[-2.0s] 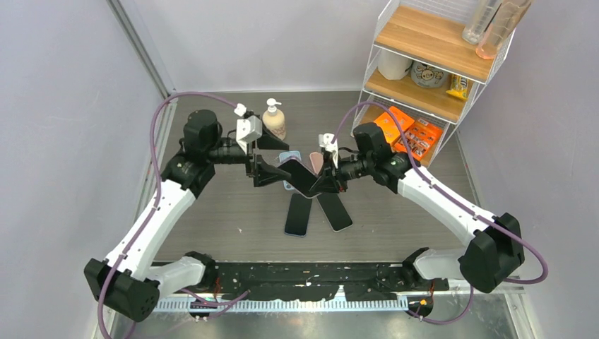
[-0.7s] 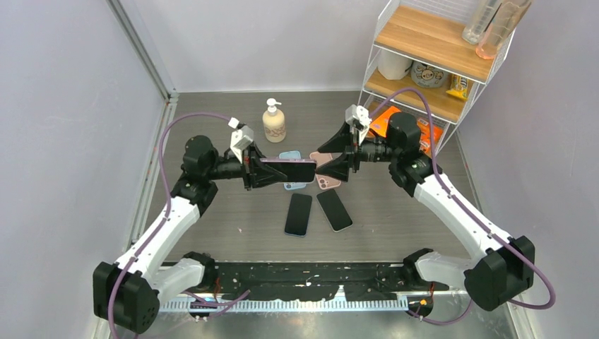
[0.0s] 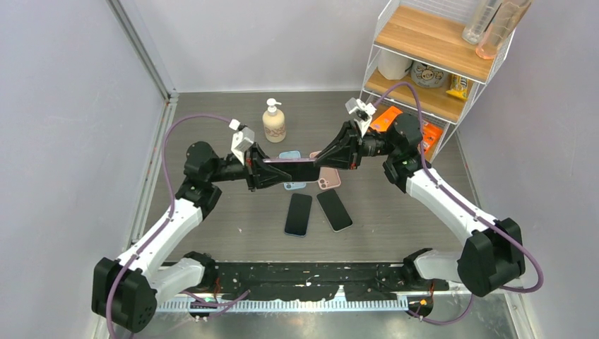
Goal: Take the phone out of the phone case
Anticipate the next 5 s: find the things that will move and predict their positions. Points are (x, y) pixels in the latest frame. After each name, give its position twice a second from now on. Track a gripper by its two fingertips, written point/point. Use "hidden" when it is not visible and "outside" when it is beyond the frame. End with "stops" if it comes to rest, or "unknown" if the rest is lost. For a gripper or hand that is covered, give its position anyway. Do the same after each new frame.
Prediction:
purple phone with black screen: (292, 170) (299, 191) (304, 208) (293, 192) (288, 172) (287, 168) (288, 170) (294, 183) (299, 197) (299, 202) (294, 193)
clear phone case with white ring: (292, 170) (299, 191) (304, 208) (293, 192) (288, 172) (287, 168) (288, 170) (294, 183) (299, 197) (299, 202) (294, 193)
robot's left gripper: (291, 174)/(292, 177) (293, 191)/(293, 195) (299, 209)/(298, 213) (288, 192)/(287, 195) (286, 173)/(286, 177) (287, 170)/(286, 174) (288, 169)/(288, 172) (293, 187)/(293, 191) (297, 201)/(296, 204) (297, 208)/(295, 211) (294, 193)/(293, 197)
robot's right gripper: (313, 162)/(313, 160) (317, 190)/(315, 187) (309, 205)/(308, 204) (321, 193)/(316, 171) (319, 195)/(316, 169) (312, 185)/(310, 163) (310, 178)/(309, 175) (318, 197)/(316, 192) (323, 214)/(319, 208) (324, 215)/(320, 210) (319, 194)/(318, 189)

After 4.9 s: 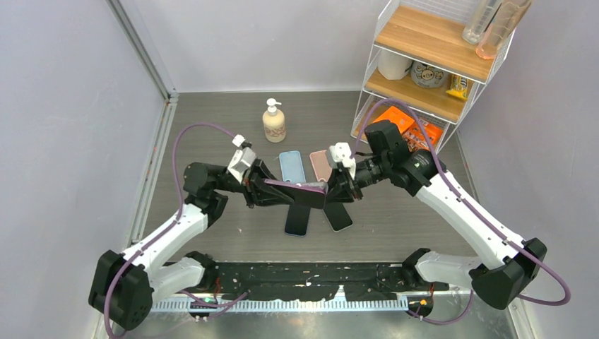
purple phone with black screen: (296, 194) (288, 187) (287, 186) (287, 183) (286, 182) (286, 180) (286, 179) (286, 178) (295, 180) (295, 183) (296, 193)
clear phone case with white ring: (296, 194) (288, 187) (287, 186) (287, 183) (286, 182) (286, 180) (286, 179) (286, 178) (295, 180) (295, 183) (296, 193)
robot's left gripper: (295, 198)/(294, 202) (286, 188)/(285, 191) (285, 188)/(284, 191) (285, 184)/(285, 188) (285, 184)/(285, 187) (285, 183)/(285, 187) (285, 184)/(285, 187) (286, 182)/(286, 185) (295, 182)/(294, 185) (293, 171)/(292, 193) (295, 149)/(300, 175)
robot's right gripper: (320, 199)/(319, 194) (329, 181)/(332, 163) (334, 204)/(330, 184) (325, 207)/(320, 191) (321, 203)/(316, 187) (319, 201)/(314, 186) (317, 198)/(313, 184) (314, 193)/(312, 181) (304, 191)/(303, 179) (307, 183)/(307, 180) (309, 194)/(309, 191)

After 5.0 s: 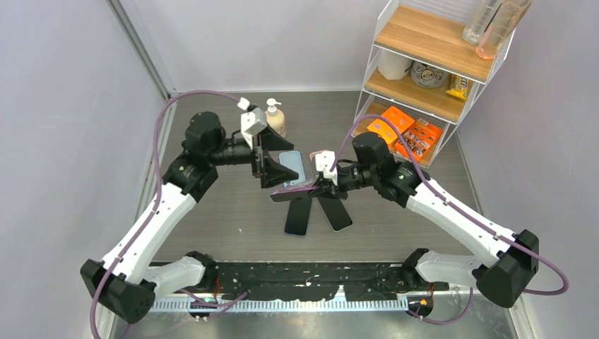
purple phone with black screen: (296, 193) (296, 192) (296, 192) (298, 192) (299, 193) (300, 192) (307, 184) (306, 182) (302, 185) (297, 191) (293, 195)
clear phone case with white ring: (296, 193) (296, 192) (296, 192) (298, 192) (299, 194) (291, 194) (264, 181) (258, 177) stops
robot's left gripper: (294, 148)/(299, 174) (301, 169)/(308, 187) (303, 168)/(310, 185) (306, 169)/(311, 181) (310, 173)/(315, 185) (314, 182)/(314, 183) (265, 165)/(266, 165) (253, 158)/(254, 158) (250, 163)/(263, 151) (270, 146)/(280, 166) (293, 188)/(294, 204)
robot's right gripper: (309, 194)/(309, 190) (311, 193)/(311, 189) (311, 192)/(311, 189) (312, 194)/(311, 191) (313, 196)/(313, 193) (314, 194)/(313, 191) (324, 185)/(325, 182) (323, 183)/(324, 180) (311, 191)/(312, 189) (303, 192)/(303, 190) (302, 197)/(302, 195)

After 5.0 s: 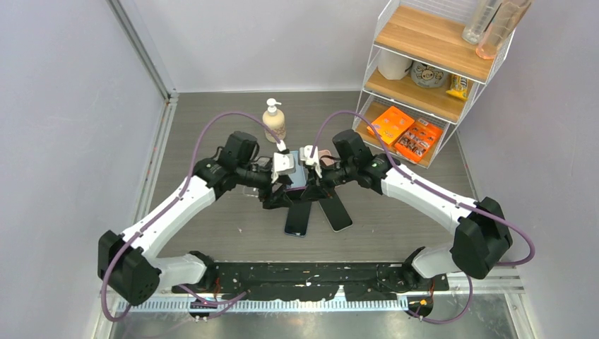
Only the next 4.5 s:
purple phone with black screen: (294, 195) (286, 198) (259, 204) (251, 208) (256, 215) (257, 215) (264, 216) stops
robot's left gripper: (291, 184)/(293, 204) (286, 198)/(286, 199) (257, 205)/(258, 205) (251, 208)/(252, 208) (251, 218)/(258, 214) (248, 216)/(262, 208) (255, 216)/(267, 212) (256, 214)/(268, 210) (248, 199)/(264, 200) (211, 172)/(233, 170)
robot's right gripper: (302, 197)/(302, 195) (307, 203)/(308, 180) (303, 198)/(307, 174) (281, 175)/(291, 154) (275, 172)/(285, 153) (274, 173)/(285, 153) (272, 169)/(282, 149) (269, 169)/(280, 148) (275, 172)/(286, 151) (313, 161)/(330, 138)

